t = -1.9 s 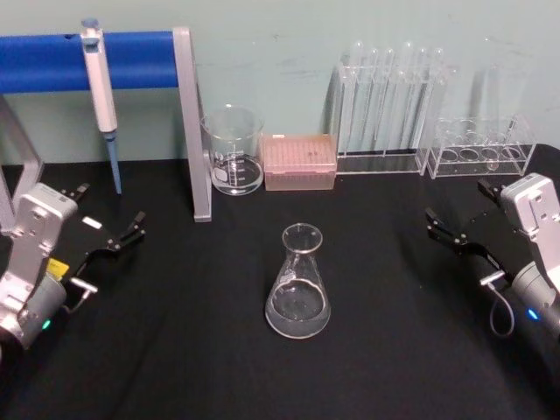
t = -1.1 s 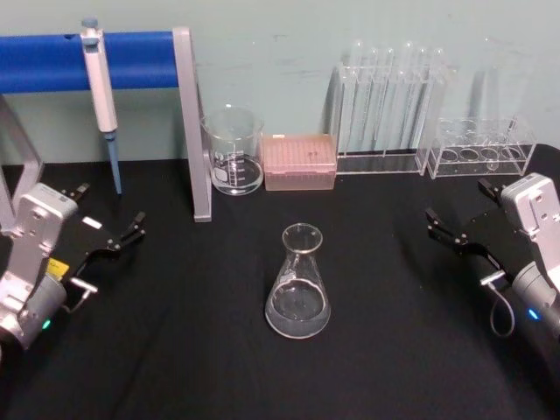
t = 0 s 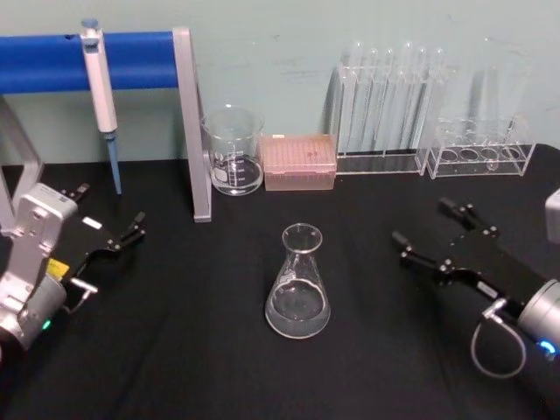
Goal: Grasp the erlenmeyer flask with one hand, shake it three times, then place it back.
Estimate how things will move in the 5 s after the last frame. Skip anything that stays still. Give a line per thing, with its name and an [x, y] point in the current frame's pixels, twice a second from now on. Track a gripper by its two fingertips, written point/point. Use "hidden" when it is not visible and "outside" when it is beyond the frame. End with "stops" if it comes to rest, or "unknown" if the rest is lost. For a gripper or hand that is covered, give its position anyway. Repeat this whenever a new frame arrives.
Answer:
robot's right gripper: [399, 239]/[444, 206] [354, 270]/[392, 229] [329, 287]/[363, 244] [308, 283]/[339, 241] [291, 273]/[320, 232] [282, 268]/[311, 227] [282, 268]/[312, 228] [282, 268]/[312, 228] [283, 266]/[311, 229] [289, 257]/[304, 237] [290, 256]/[304, 238]

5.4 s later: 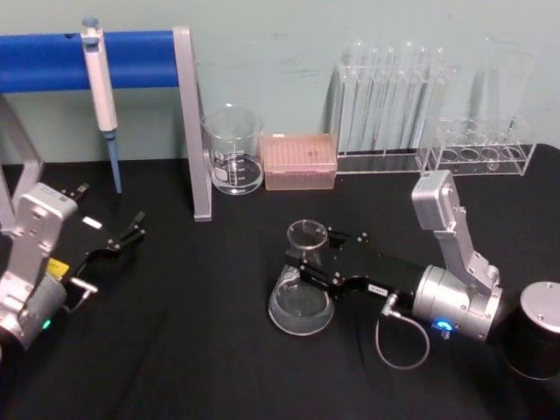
glass erlenmeyer flask: [302, 282] [318, 229] [335, 200] [309, 204] [253, 235] [250, 230] [348, 186] [375, 175] [336, 190] [245, 225] [245, 223]
robot's right gripper: [293, 254]/[307, 236] [315, 195]/[332, 177] [341, 158]/[361, 141] [311, 168]/[329, 150] [235, 213]/[249, 189] [235, 205]/[249, 182] [351, 148]/[371, 132] [409, 136]/[431, 123] [330, 156]/[349, 140] [232, 198]/[246, 175] [223, 201]/[237, 178]

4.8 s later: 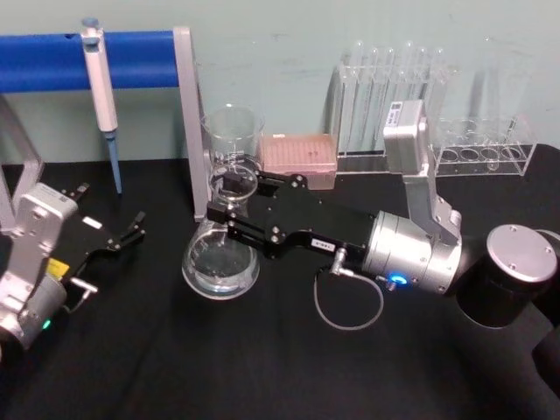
glass erlenmeyer flask: [223, 236] [278, 204] [388, 173] [361, 186] [335, 198] [309, 210] [283, 222] [279, 232] [281, 250] [282, 264] [283, 276]
robot's right gripper: [215, 207]/[229, 182] [272, 172]/[289, 152] [390, 141]/[412, 125] [374, 146]/[395, 130] [292, 181]/[309, 162] [272, 193]/[288, 173] [272, 192]/[287, 173] [272, 201]/[287, 182] [271, 218]/[285, 200] [274, 235]/[287, 216] [273, 247]/[286, 229]

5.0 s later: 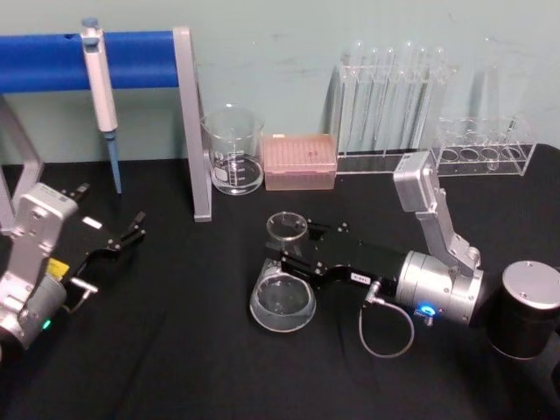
robot's right gripper: [273, 247]/[286, 229] [273, 255]/[286, 237] [272, 255]/[285, 237] [272, 256]/[286, 238] [271, 259]/[287, 237] [266, 268]/[294, 229] [265, 267]/[294, 228] [267, 270]/[296, 230] [293, 290]/[321, 250] [340, 254]/[375, 223] [356, 201]/[401, 179]

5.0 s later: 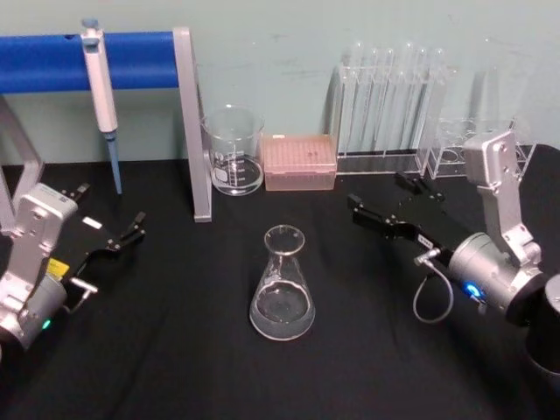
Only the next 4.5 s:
robot's right gripper: [356, 201]/[401, 179] [349, 218]/[394, 197] [352, 223]/[397, 202] stops

